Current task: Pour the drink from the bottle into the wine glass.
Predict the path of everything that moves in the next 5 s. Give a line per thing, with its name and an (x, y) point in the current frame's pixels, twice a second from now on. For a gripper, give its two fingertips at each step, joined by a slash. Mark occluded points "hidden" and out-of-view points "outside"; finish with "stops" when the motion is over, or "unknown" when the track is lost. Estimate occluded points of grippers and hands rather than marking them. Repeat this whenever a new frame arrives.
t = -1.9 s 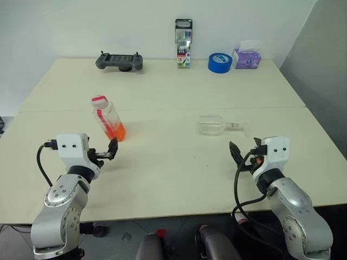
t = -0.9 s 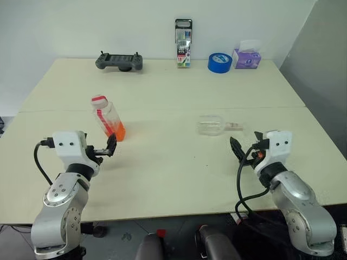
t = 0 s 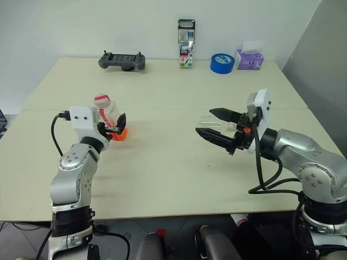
clear bottle of orange drink: (111, 118) (111, 118) (112, 118) (151, 117) (166, 124) (168, 126) (172, 129) (178, 134) (179, 130) stops
white bottle cap with red stripe: (102, 100) (103, 100) (104, 100) (147, 96) (164, 101) (167, 103) (170, 106) (177, 112) (179, 107) stops
left gripper: (97, 113)/(125, 113) (97, 109)/(124, 109) (101, 107)/(121, 107) (147, 105)/(161, 109) (165, 111)/(177, 120) (167, 112)/(179, 122) (173, 114)/(184, 125) (182, 120)/(191, 133) (182, 116)/(191, 129) stops
right gripper: (195, 129)/(209, 110) (195, 129)/(210, 112) (195, 128)/(210, 111) (173, 116)/(191, 101) (159, 110)/(178, 96) (158, 108)/(171, 97) (162, 112)/(172, 99) (199, 122)/(200, 103) (166, 115)/(183, 96) (169, 109)/(178, 98) (187, 119)/(193, 102)

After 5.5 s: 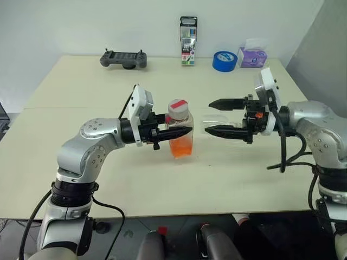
white bottle cap with red stripe: (178, 107) (179, 107) (182, 108) (183, 112) (181, 110) (180, 109) (179, 107) (179, 107) (179, 106) (210, 114) (236, 151)
left gripper: (183, 116)/(193, 128) (184, 116)/(193, 129) (186, 118)/(196, 130) (187, 122)/(197, 134) (185, 120)/(194, 132) stops
right gripper: (204, 129)/(208, 105) (175, 116)/(187, 98) (174, 116)/(183, 100) (200, 134)/(202, 111) (176, 120)/(189, 97) (175, 118)/(191, 94) (181, 116)/(195, 96) (176, 112)/(186, 96) (170, 109)/(177, 97) (199, 115)/(212, 108) (221, 148)/(244, 142)

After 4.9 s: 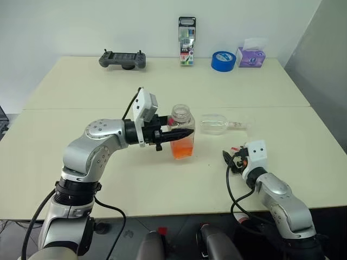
clear bottle of orange drink: (182, 132) (176, 127) (138, 100) (116, 104) (112, 107) (113, 107) (110, 108) stops
clear wine glass: (224, 125) (224, 125) (227, 125) (228, 126) (228, 126) (228, 126) (226, 125) (226, 126) (227, 126) (198, 111) (172, 98)
left gripper: (185, 118)/(195, 131) (179, 113)/(189, 124) (134, 90)/(150, 93) (108, 94)/(123, 93) (101, 105)/(123, 106) (115, 119)/(138, 125) (154, 128)/(169, 144) (161, 130)/(175, 148) (160, 132)/(174, 150) (141, 136)/(160, 151) (122, 141)/(146, 153)
right gripper: (223, 151)/(239, 145) (218, 142)/(239, 130) (197, 134)/(211, 111) (191, 132)/(203, 107) (189, 130)/(202, 105) (198, 134)/(213, 112) (227, 141)/(238, 121) (234, 137)/(239, 121) (234, 133)/(236, 125) (203, 122)/(206, 118) (173, 115)/(178, 112)

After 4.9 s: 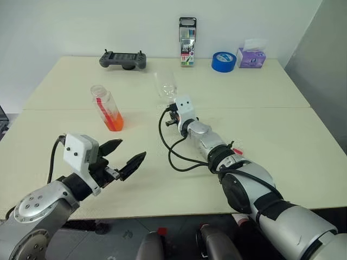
clear bottle of orange drink: (107, 108) (110, 112) (106, 115) (100, 115) (101, 115) (102, 114) (103, 112) stops
clear wine glass: (170, 96) (179, 109) (181, 113) (175, 107) (175, 112) (165, 129) (152, 153) (151, 156) (151, 156) stops
left gripper: (123, 140)/(146, 152) (121, 143)/(145, 155) (117, 143)/(141, 154) (111, 144)/(136, 155) (108, 143)/(133, 152) (99, 134)/(125, 140) (92, 126)/(119, 129) (100, 132)/(125, 136) (100, 148)/(124, 154) (97, 168)/(119, 177) (96, 166)/(118, 175)
right gripper: (171, 113)/(176, 110) (179, 125)/(184, 122) (180, 128)/(185, 125) (172, 124)/(181, 119) (168, 135)/(182, 124) (179, 141)/(192, 124) (200, 142)/(212, 121) (201, 148)/(205, 126) (186, 150)/(182, 129) (163, 153)/(157, 133) (164, 145)/(160, 135)

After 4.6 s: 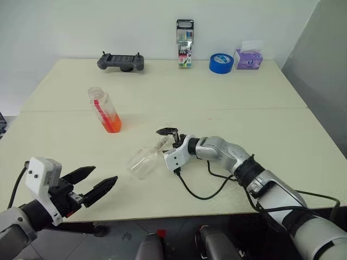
clear bottle of orange drink: (105, 110) (105, 110) (101, 111) (100, 111) (102, 113) (101, 113) (98, 113) (101, 112) (104, 111) (106, 110) (107, 109)
white bottle cap with red stripe: hidden hidden hidden (232, 153) (232, 155) (231, 155) (231, 155) (234, 155) (236, 156) stops
clear wine glass: (151, 154) (153, 154) (153, 98) (164, 91) (173, 109) (176, 109) (178, 107) (180, 107) (183, 107) (185, 107) (186, 106)
left gripper: (96, 166)/(118, 176) (96, 166)/(118, 175) (95, 167)/(117, 176) (95, 167)/(117, 176) (96, 165)/(118, 174) (96, 162)/(119, 172) (94, 159)/(117, 168) (85, 147)/(110, 153) (76, 135)/(103, 138) (78, 124)/(105, 125) (92, 115)/(117, 116)
right gripper: (163, 151)/(156, 132) (164, 144)/(161, 136) (161, 111)/(164, 106) (168, 108)/(173, 105) (175, 123)/(180, 120) (176, 124)/(182, 121) (175, 124)/(182, 119) (180, 132)/(188, 119) (184, 139)/(193, 120) (185, 147)/(195, 122) (182, 147)/(192, 121)

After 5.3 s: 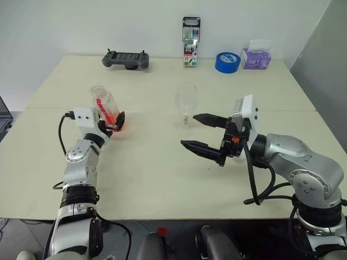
clear bottle of orange drink: (107, 109) (113, 105) (133, 86) (153, 67) (161, 66) (161, 66) (161, 64) (160, 63) (151, 53) (136, 64) (122, 92)
left gripper: (98, 112)/(124, 111) (107, 107)/(123, 109) (127, 86)/(139, 92) (151, 61)/(156, 74) (158, 55)/(157, 69) (158, 54)/(156, 68) (158, 52)/(156, 67) (158, 51)/(156, 66) (144, 53)/(153, 61) (127, 73)/(145, 75) (114, 101)/(136, 102)
right gripper: (181, 141)/(192, 116) (184, 131)/(200, 109) (192, 114)/(211, 95) (194, 105)/(214, 88) (194, 106)/(214, 89) (195, 106)/(216, 89) (195, 106)/(216, 90) (195, 107)/(216, 90) (192, 124)/(210, 104) (189, 139)/(205, 116) (189, 143)/(203, 121)

